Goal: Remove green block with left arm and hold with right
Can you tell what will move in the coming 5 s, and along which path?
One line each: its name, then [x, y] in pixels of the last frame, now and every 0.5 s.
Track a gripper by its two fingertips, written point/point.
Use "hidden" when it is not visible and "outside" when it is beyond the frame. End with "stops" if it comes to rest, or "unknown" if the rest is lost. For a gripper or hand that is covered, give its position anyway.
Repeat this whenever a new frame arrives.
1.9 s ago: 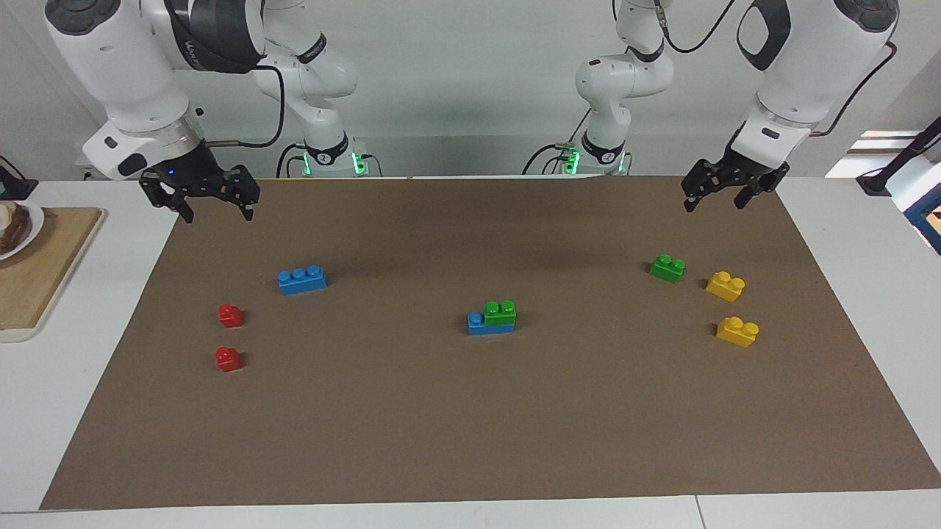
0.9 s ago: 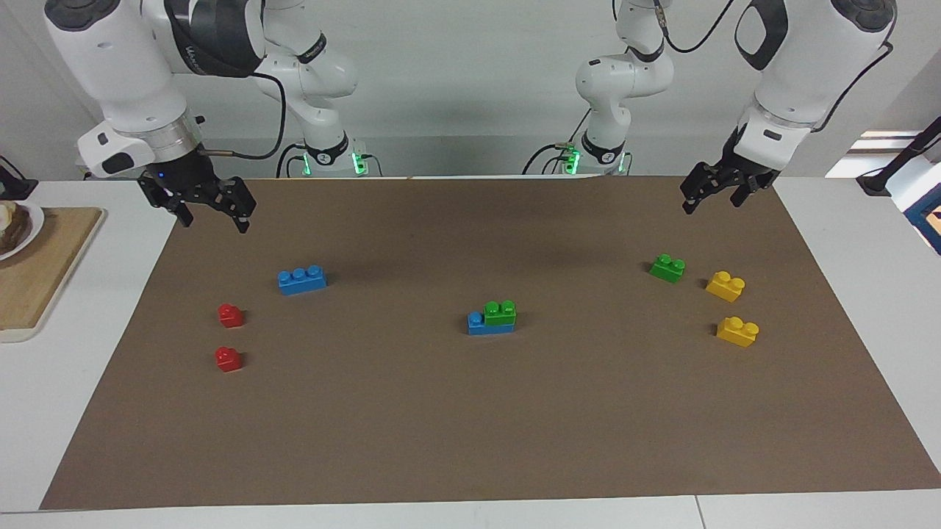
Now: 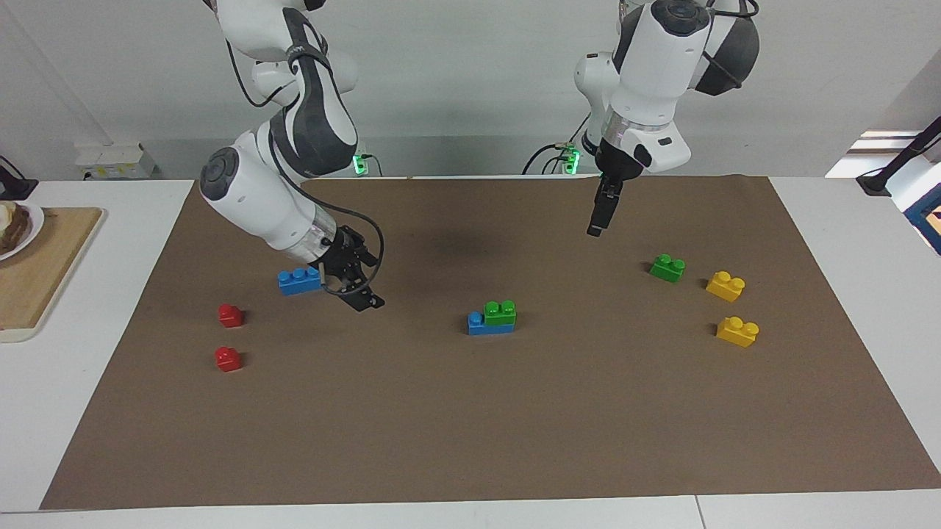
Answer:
robot's left gripper: [597, 232]/[605, 201] [555, 255]/[551, 221] [525, 286]/[516, 251] [519, 311]/[509, 276] [519, 325]/[505, 291] [518, 333]/[504, 299] [518, 334]/[504, 300] [518, 334]/[504, 300] [513, 326]/[506, 310] [512, 324]/[507, 311] [540, 307]/[534, 294]
robot's right gripper: [371, 265]/[377, 302] [420, 281]/[421, 316] [442, 293]/[443, 327] [460, 301]/[461, 336] [465, 304]/[466, 338] [472, 309]/[473, 340] [476, 314]/[478, 338] [478, 321]/[478, 333] stops

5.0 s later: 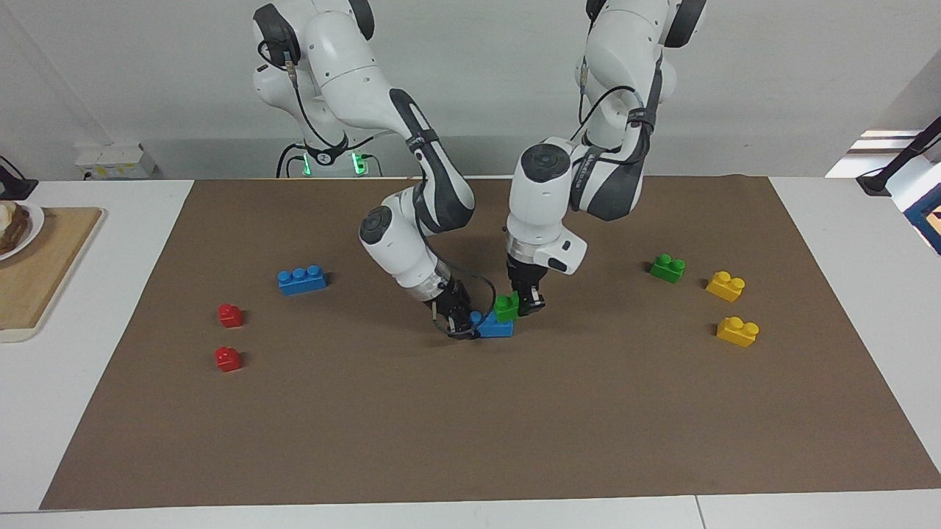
green block: [509, 307] [588, 302] [650, 302] [672, 306] [675, 316] stops
long blue block: [491, 325] [438, 340] [361, 346] [317, 343] stops
robot's left gripper: [542, 306]/[536, 293] [606, 309]/[601, 295] [674, 316]/[674, 302] [685, 320]/[688, 308] [686, 331]/[689, 319] [686, 335]/[691, 322] [690, 338]/[703, 310] [710, 305]/[737, 283] [716, 260]/[757, 249] [700, 230]/[745, 221] [696, 226]/[743, 220]
robot's right gripper: [477, 325]/[477, 337] [427, 339]/[427, 354] [335, 349]/[334, 363] [299, 344]/[299, 358] [301, 341]/[301, 354] [301, 340]/[301, 353] [300, 324]/[301, 355] [261, 304]/[275, 332] [249, 270]/[285, 286] [241, 214]/[288, 215] [235, 216]/[285, 216]

